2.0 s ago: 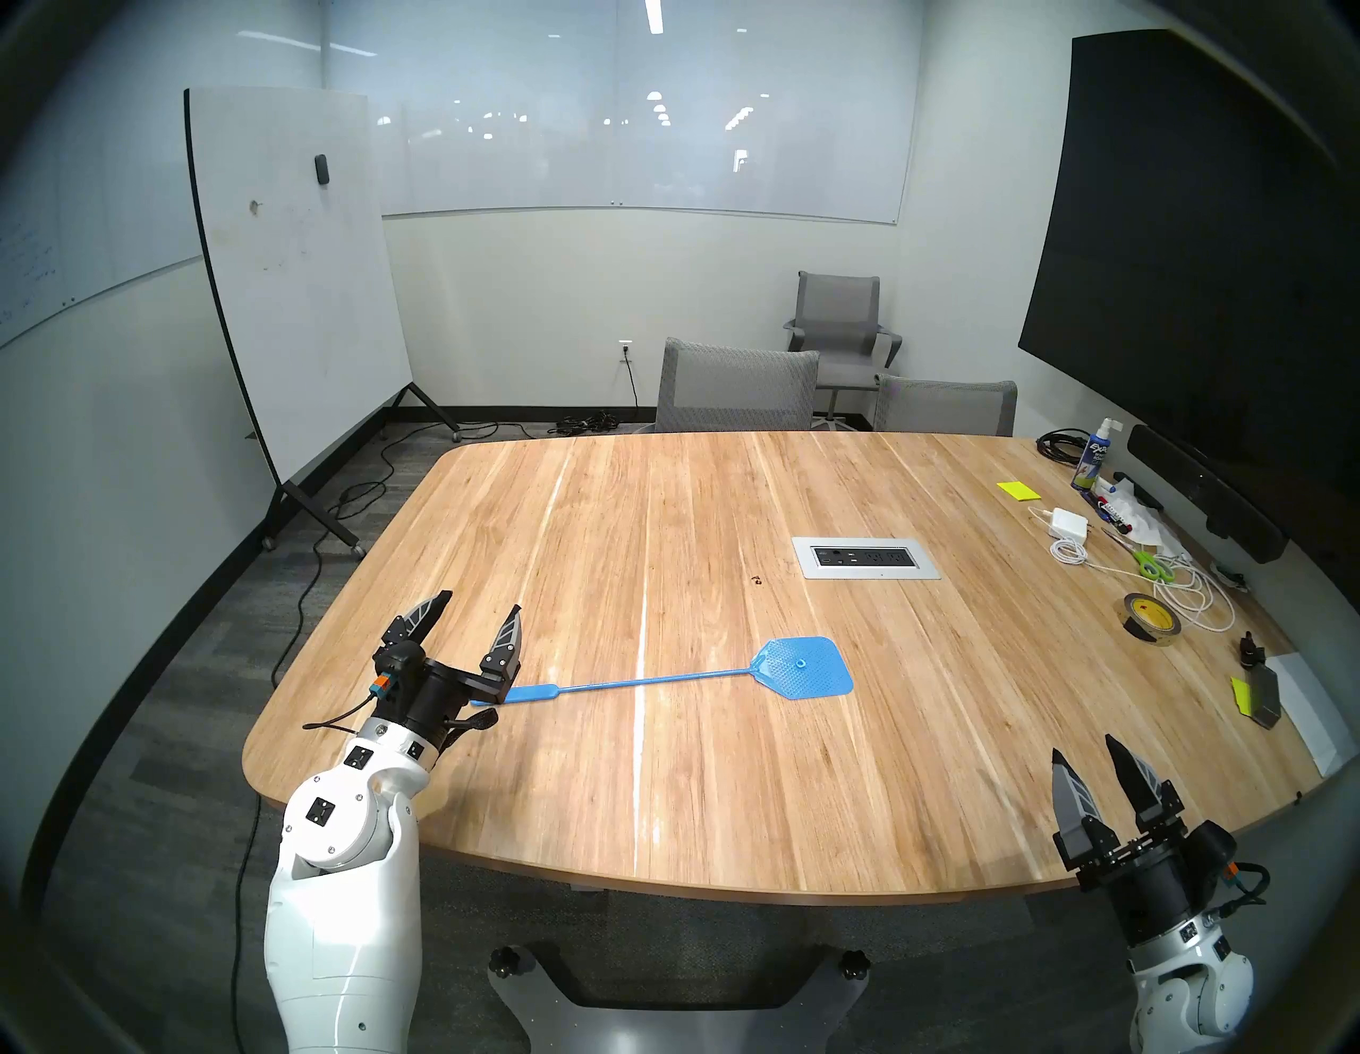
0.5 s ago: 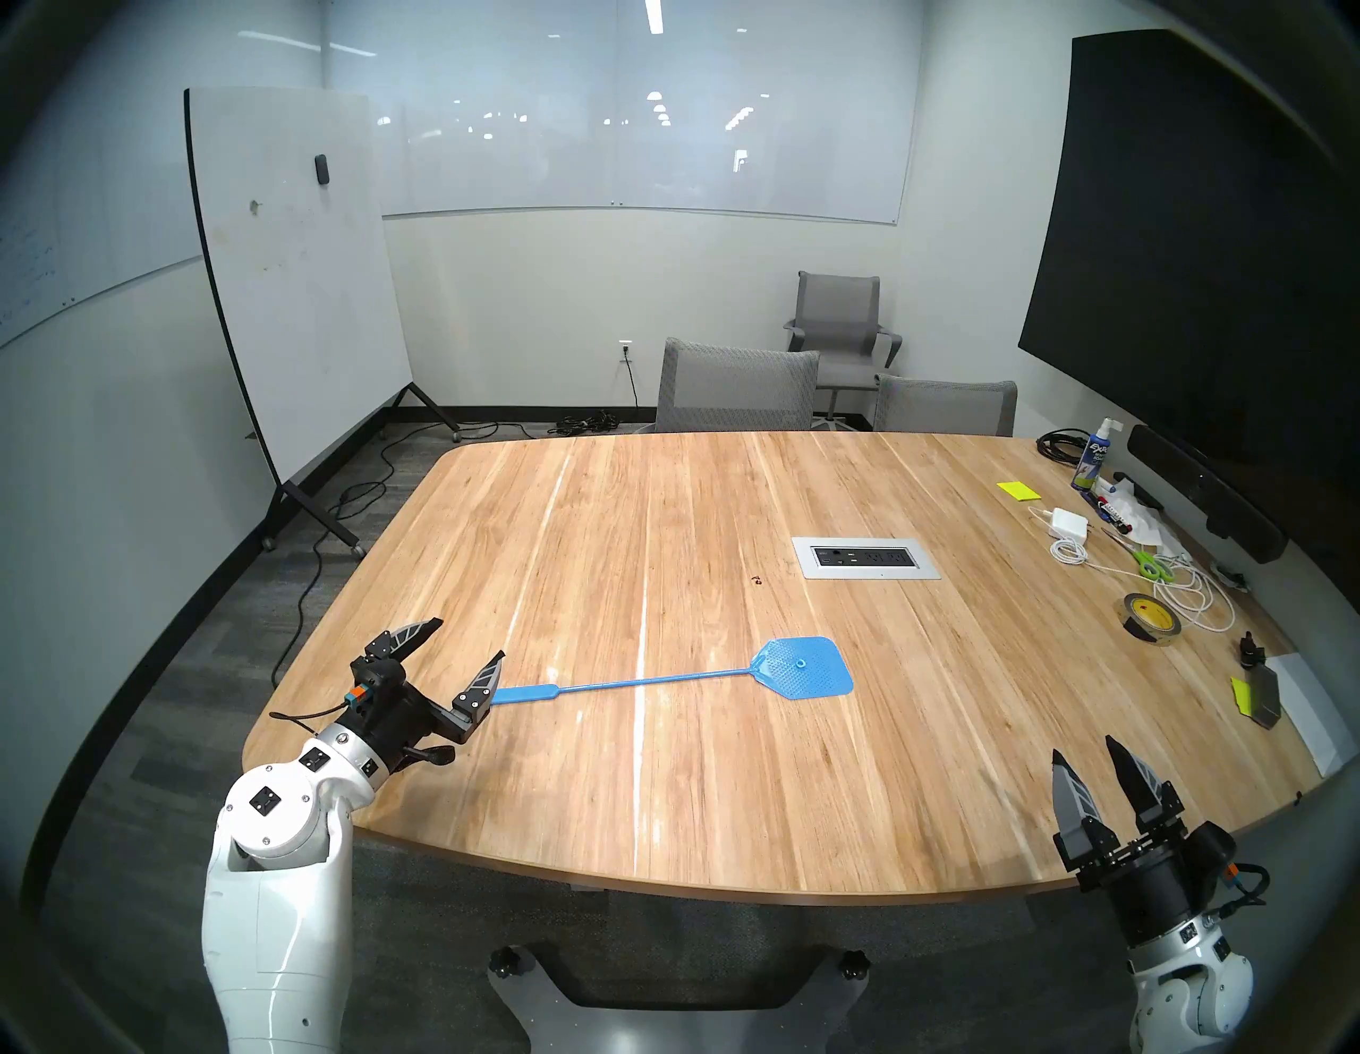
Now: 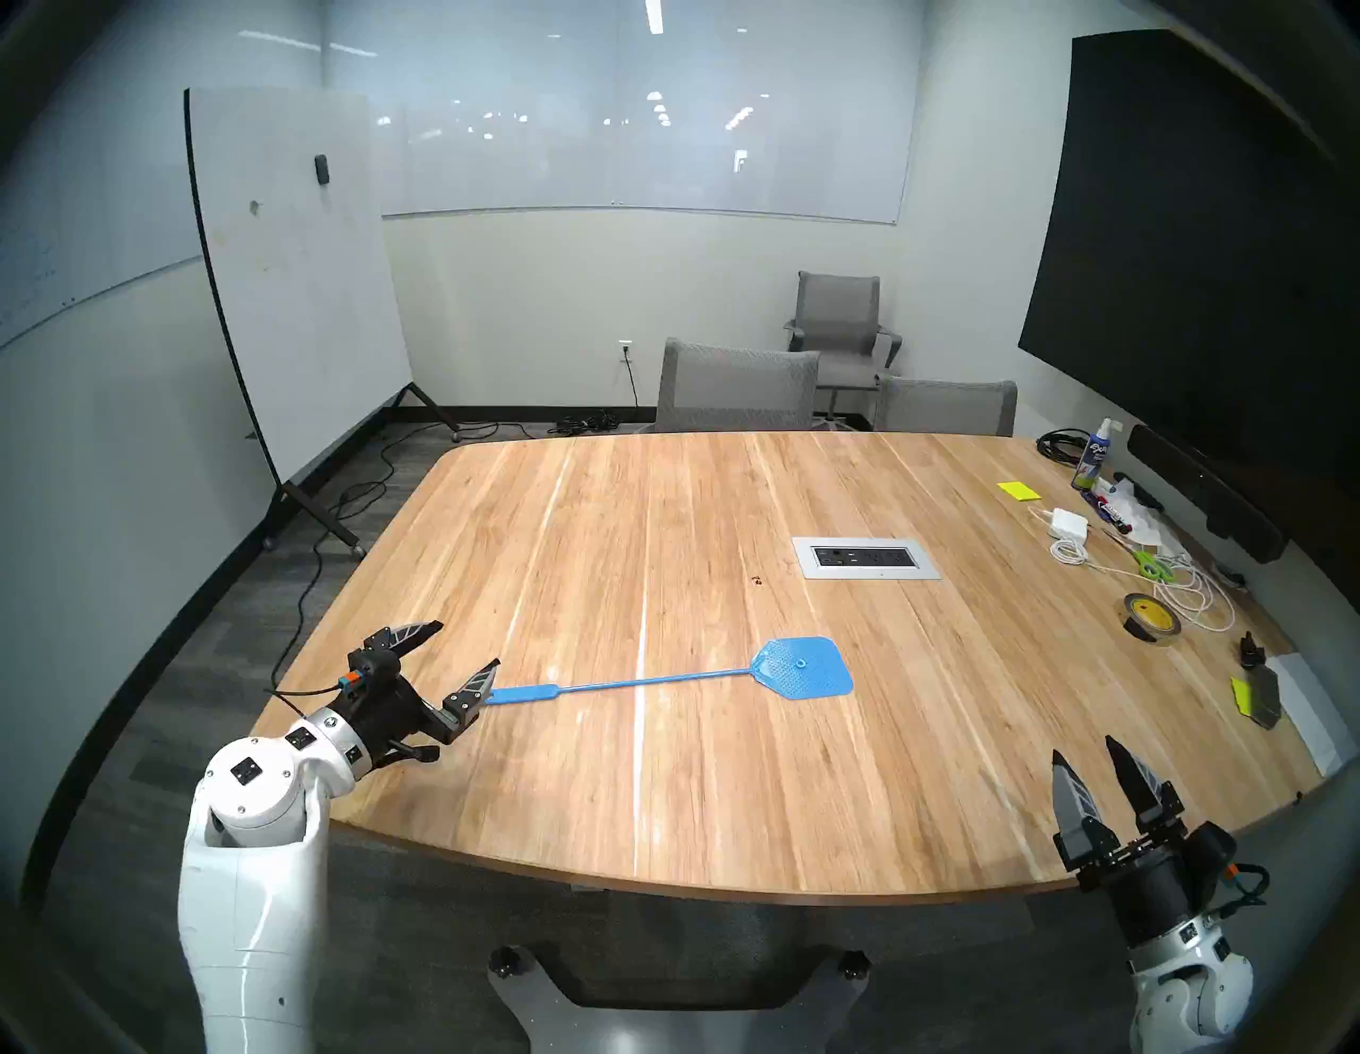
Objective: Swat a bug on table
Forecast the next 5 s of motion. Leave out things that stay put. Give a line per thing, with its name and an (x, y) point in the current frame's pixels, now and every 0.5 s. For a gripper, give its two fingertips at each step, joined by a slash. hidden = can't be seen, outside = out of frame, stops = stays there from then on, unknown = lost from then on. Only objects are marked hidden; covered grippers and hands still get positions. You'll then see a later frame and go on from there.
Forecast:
robot's left gripper: (445, 622)/(496, 656) (449, 618)/(495, 657) (461, 613)/(504, 655) (472, 609)/(512, 653) (495, 624)/(527, 673) (501, 641)/(528, 693) (517, 661)/(541, 710) (525, 659)/(549, 707) (525, 660)/(549, 706) (532, 667)/(555, 712) (536, 667)/(559, 713)

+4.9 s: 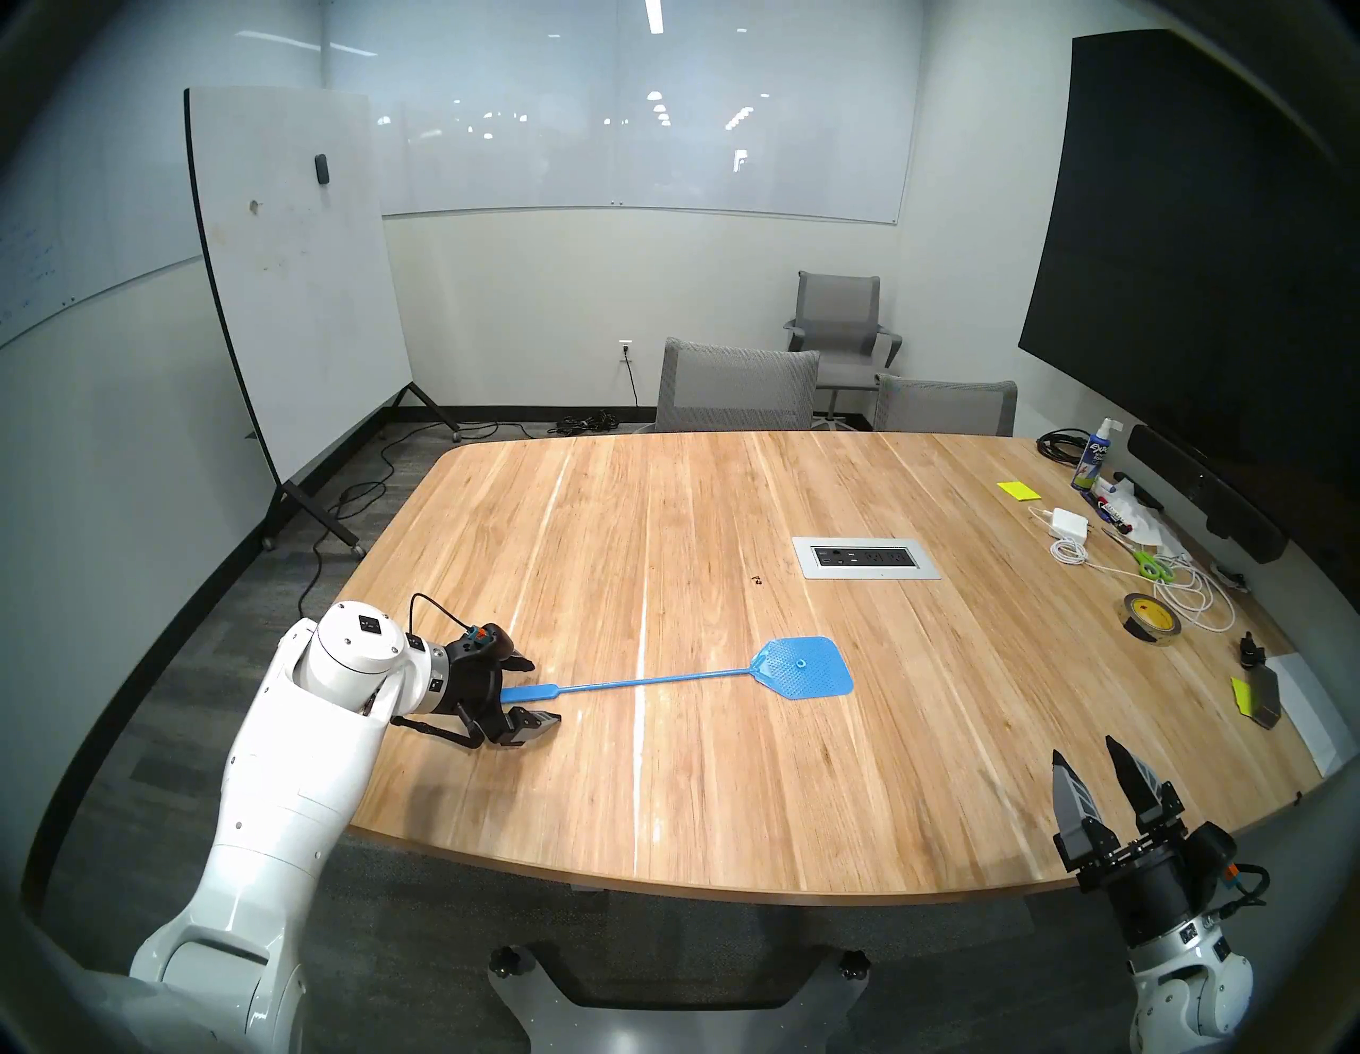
blue fly swatter: (667, 678) (667, 678) (667, 678) (659, 657) (659, 657) (659, 657) (662, 658) (668, 660) (657, 646) stops
robot's left gripper: (536, 667)/(559, 713) (539, 665)/(562, 710) (549, 662)/(572, 708) (563, 681)/(568, 691) (559, 683)/(560, 684) (549, 651)/(570, 700) (554, 638)/(575, 685) (551, 644)/(576, 685) (554, 669)/(556, 673) (535, 670)/(543, 685) (547, 642)/(567, 690)

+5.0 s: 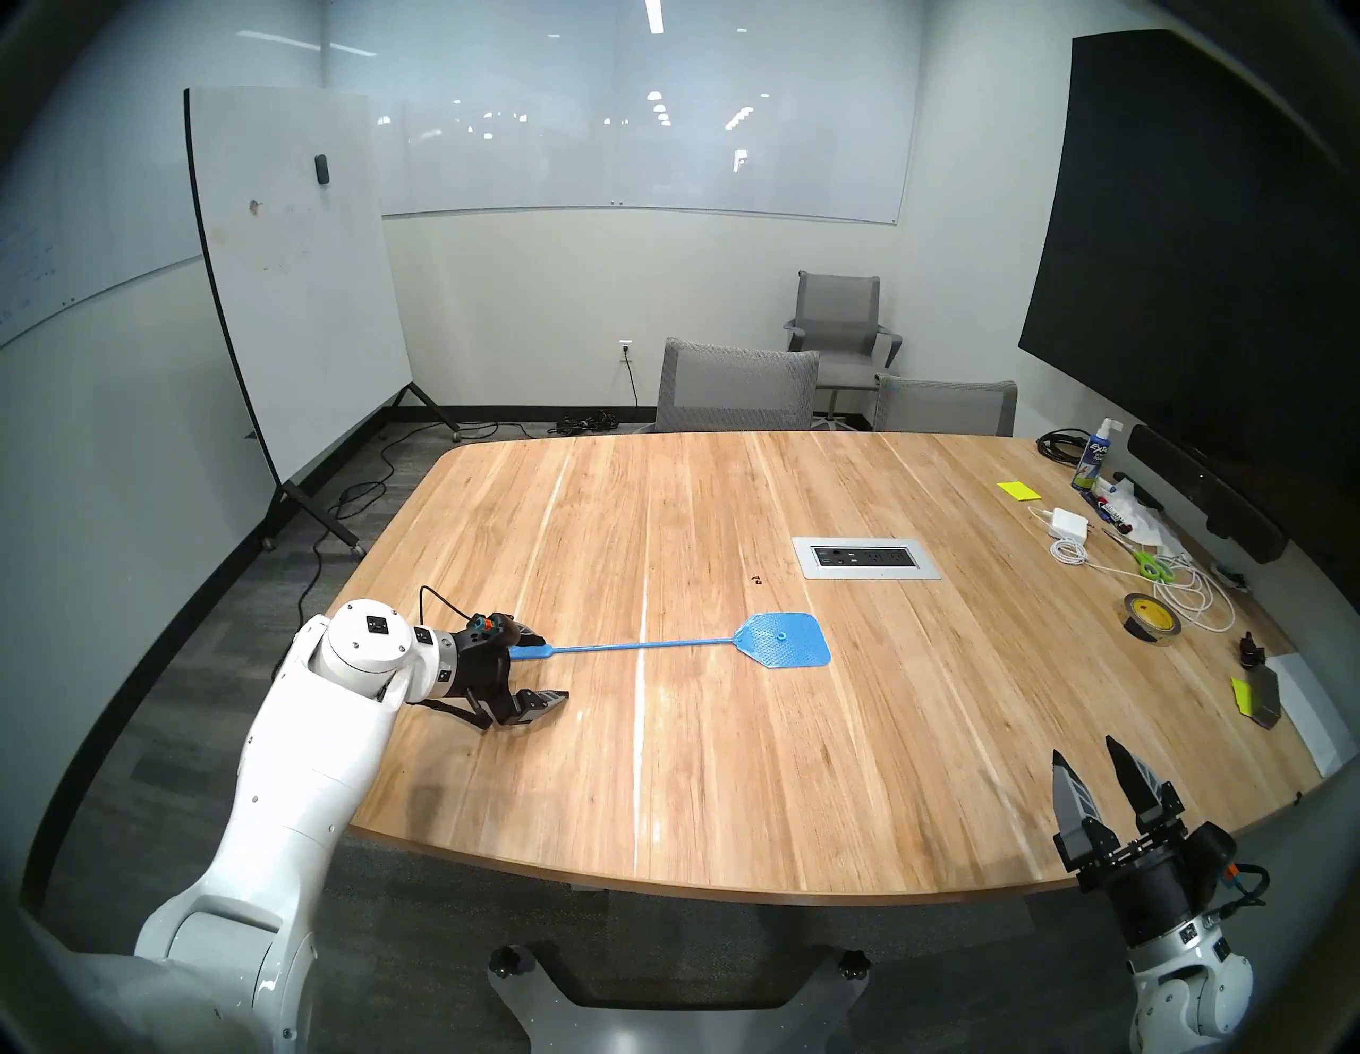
blue fly swatter: (657, 646) (651, 650) (646, 654) (637, 660) (613, 675) (601, 691) (597, 701) (597, 710) (597, 710) (580, 667) (580, 660)
robot's left gripper: (547, 642)/(567, 690) (552, 627)/(574, 672) (547, 643)/(573, 679) (526, 667)/(552, 704) (498, 699)/(523, 740) (482, 731)/(508, 776) (474, 753)/(497, 800) (490, 758)/(510, 806) (497, 708)/(522, 750) (510, 695)/(512, 697) (512, 689)/(513, 691)

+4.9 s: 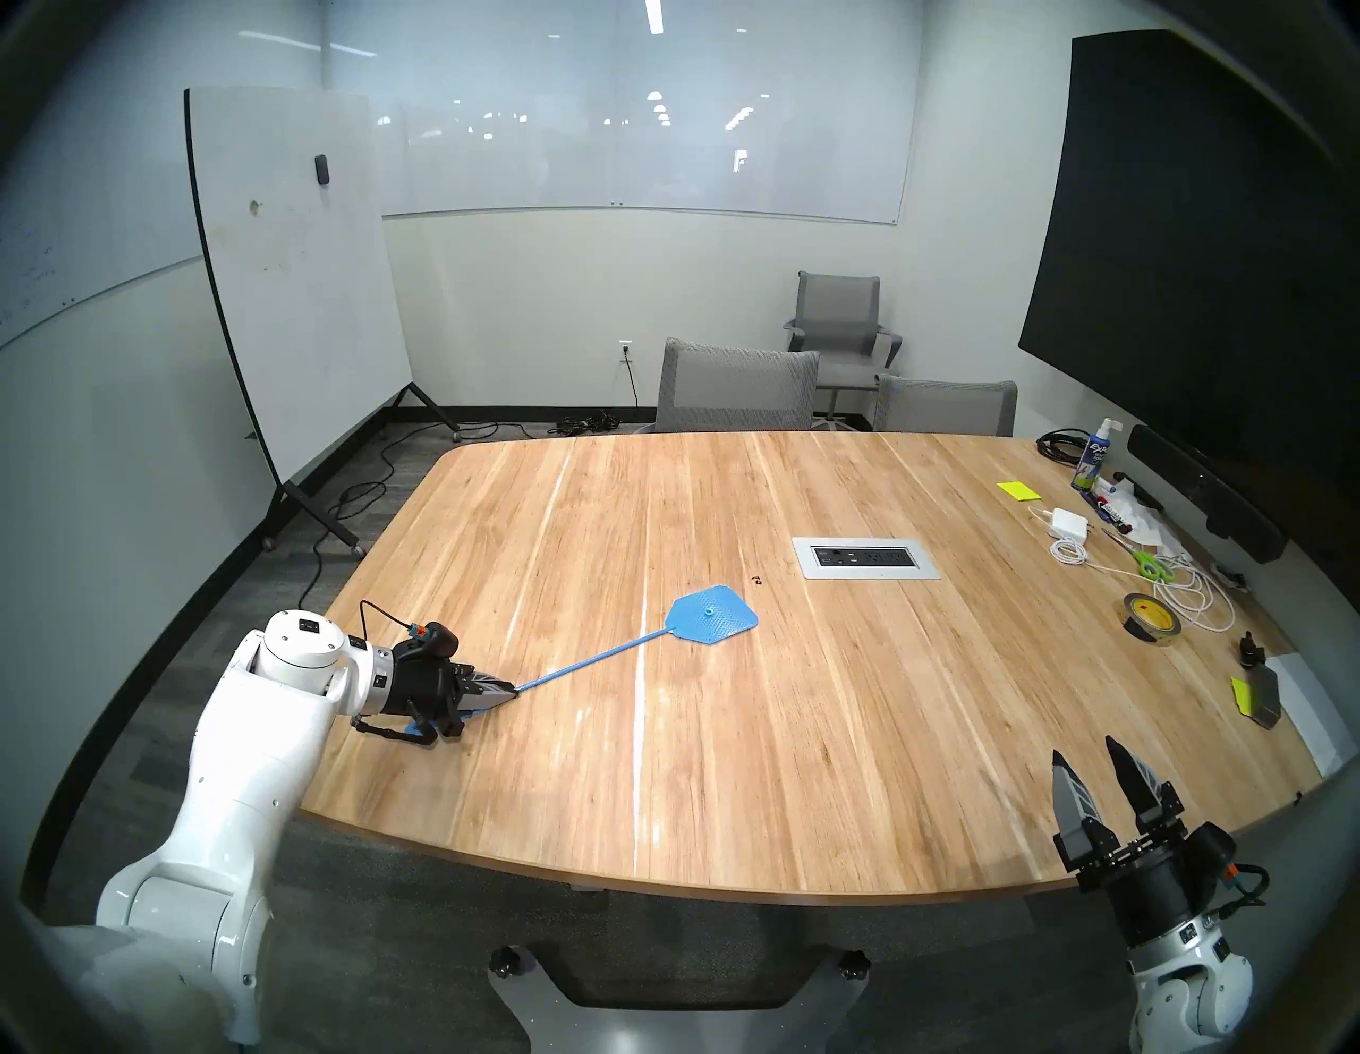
blue fly swatter: (584, 665) (563, 640) (538, 625) (529, 623) (529, 620) (521, 618) stops
robot's left gripper: (513, 691)/(514, 693) (497, 671)/(498, 673) (479, 661)/(480, 663) (474, 660)/(476, 661) stops

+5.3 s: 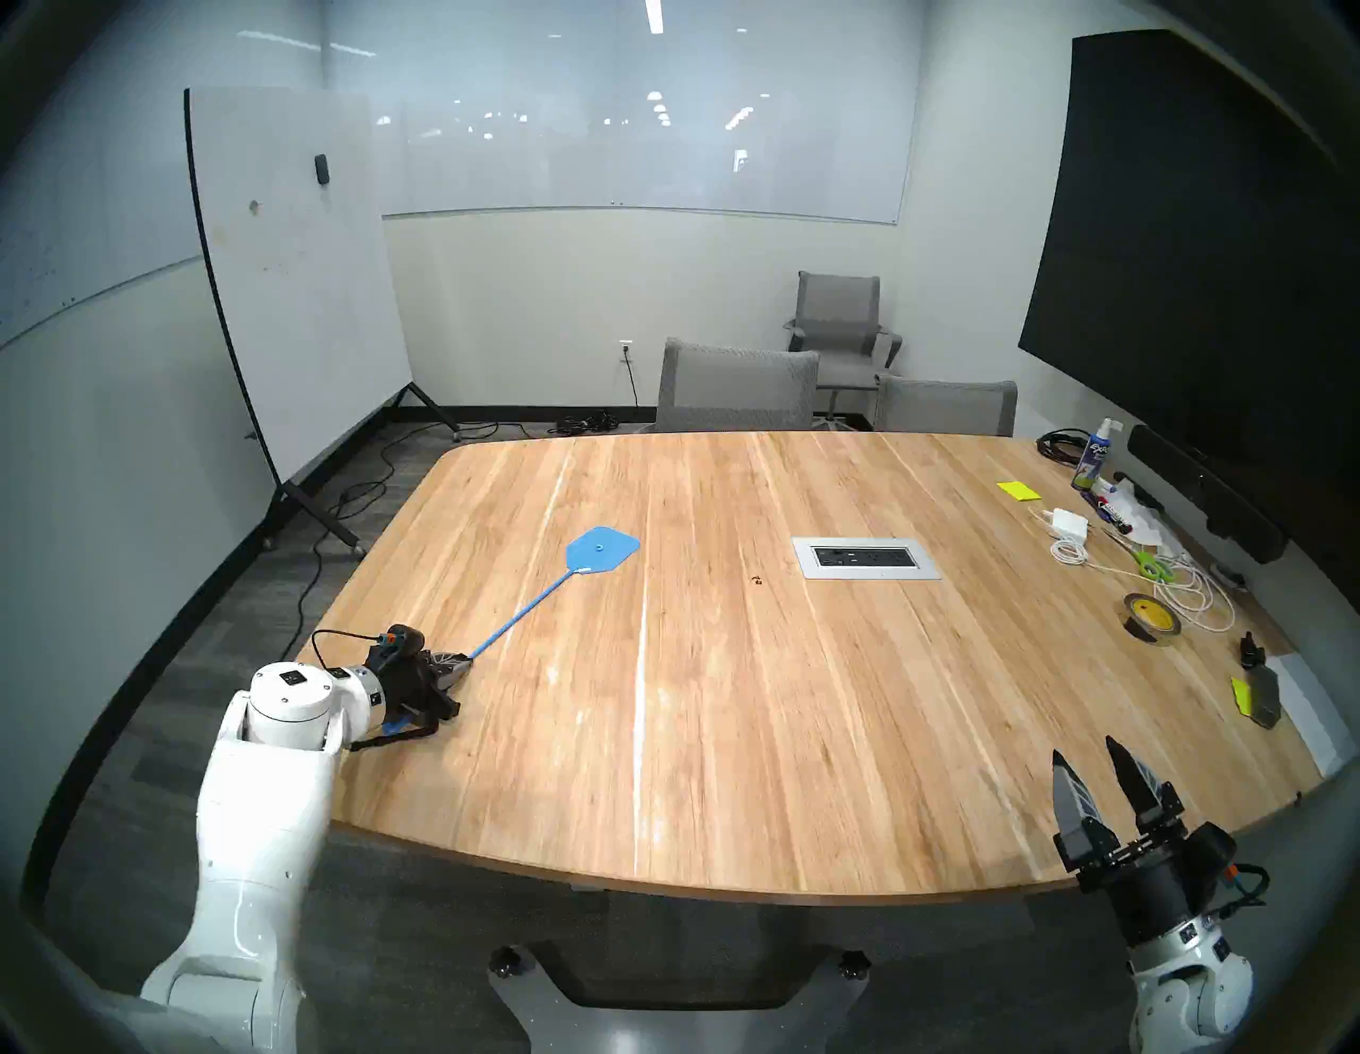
blue fly swatter: (516, 620) (516, 620) (508, 634) (482, 665) (477, 680) (468, 695) (452, 713) (428, 735) (412, 746) stops
robot's left gripper: (467, 656)/(470, 657) (468, 656)/(470, 657) (459, 671)/(461, 672) (424, 711)/(426, 713) (416, 731)/(418, 732) (404, 748)/(406, 750) (385, 770)/(387, 772) (356, 802)/(358, 803) (288, 860)/(323, 884) (247, 918)/(295, 959) (251, 937)/(306, 989)

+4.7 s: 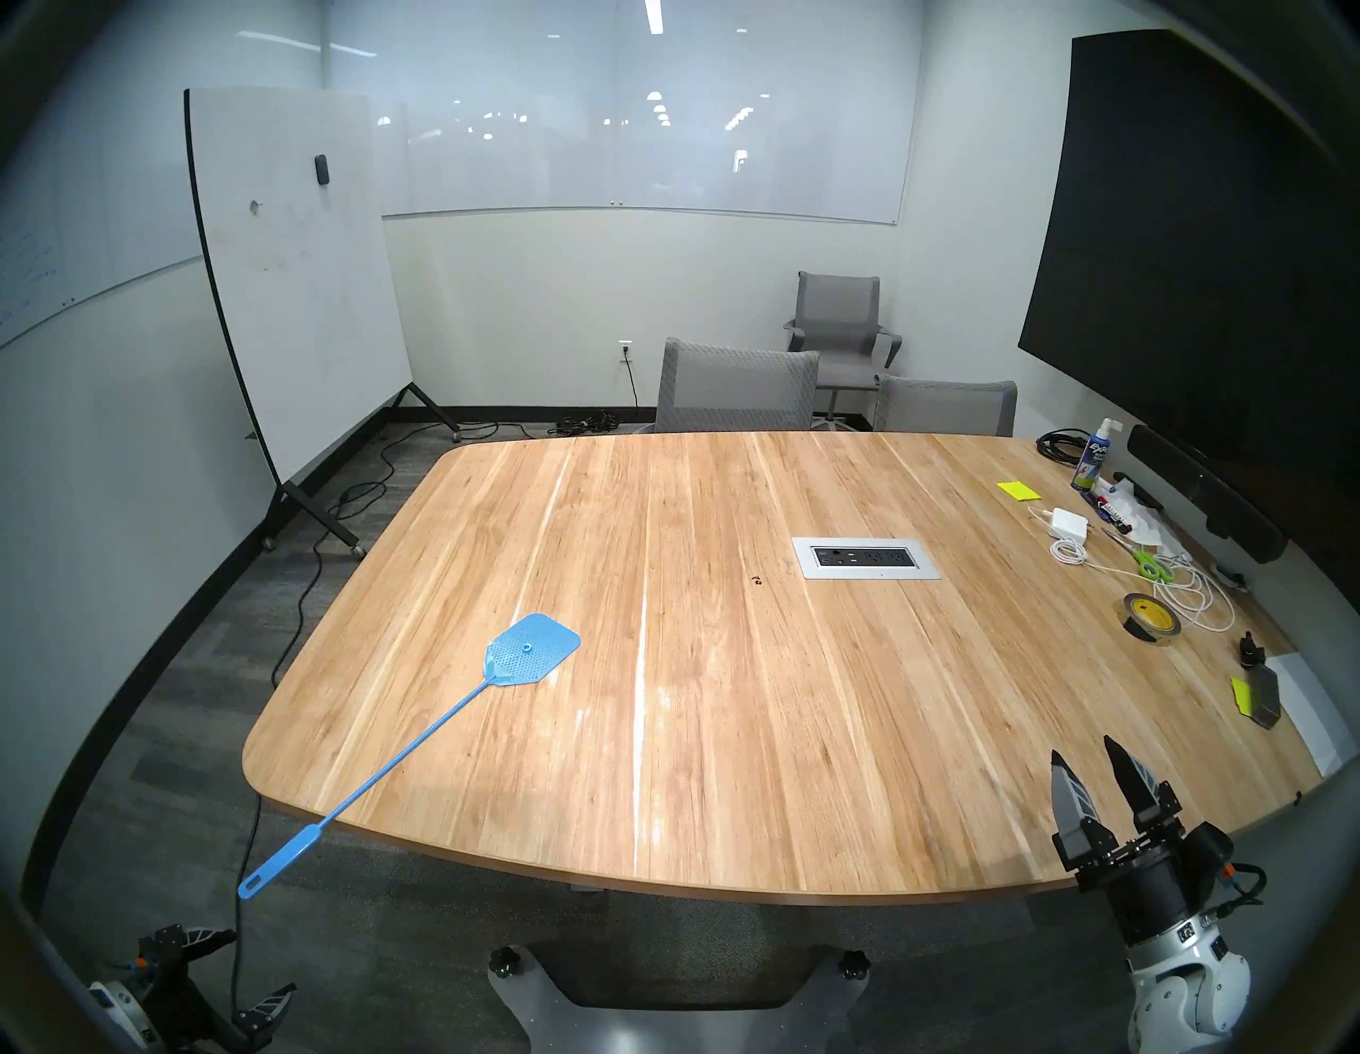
robot's left gripper: (248, 929)/(299, 976) (257, 944)/(315, 999) (226, 905)/(282, 955) (182, 861)/(231, 909) (160, 825)/(206, 870) (183, 828)/(241, 866) (166, 812)/(220, 851) (155, 804)/(207, 847) outside/(177, 835) outside/(146, 798) outside/(139, 782)

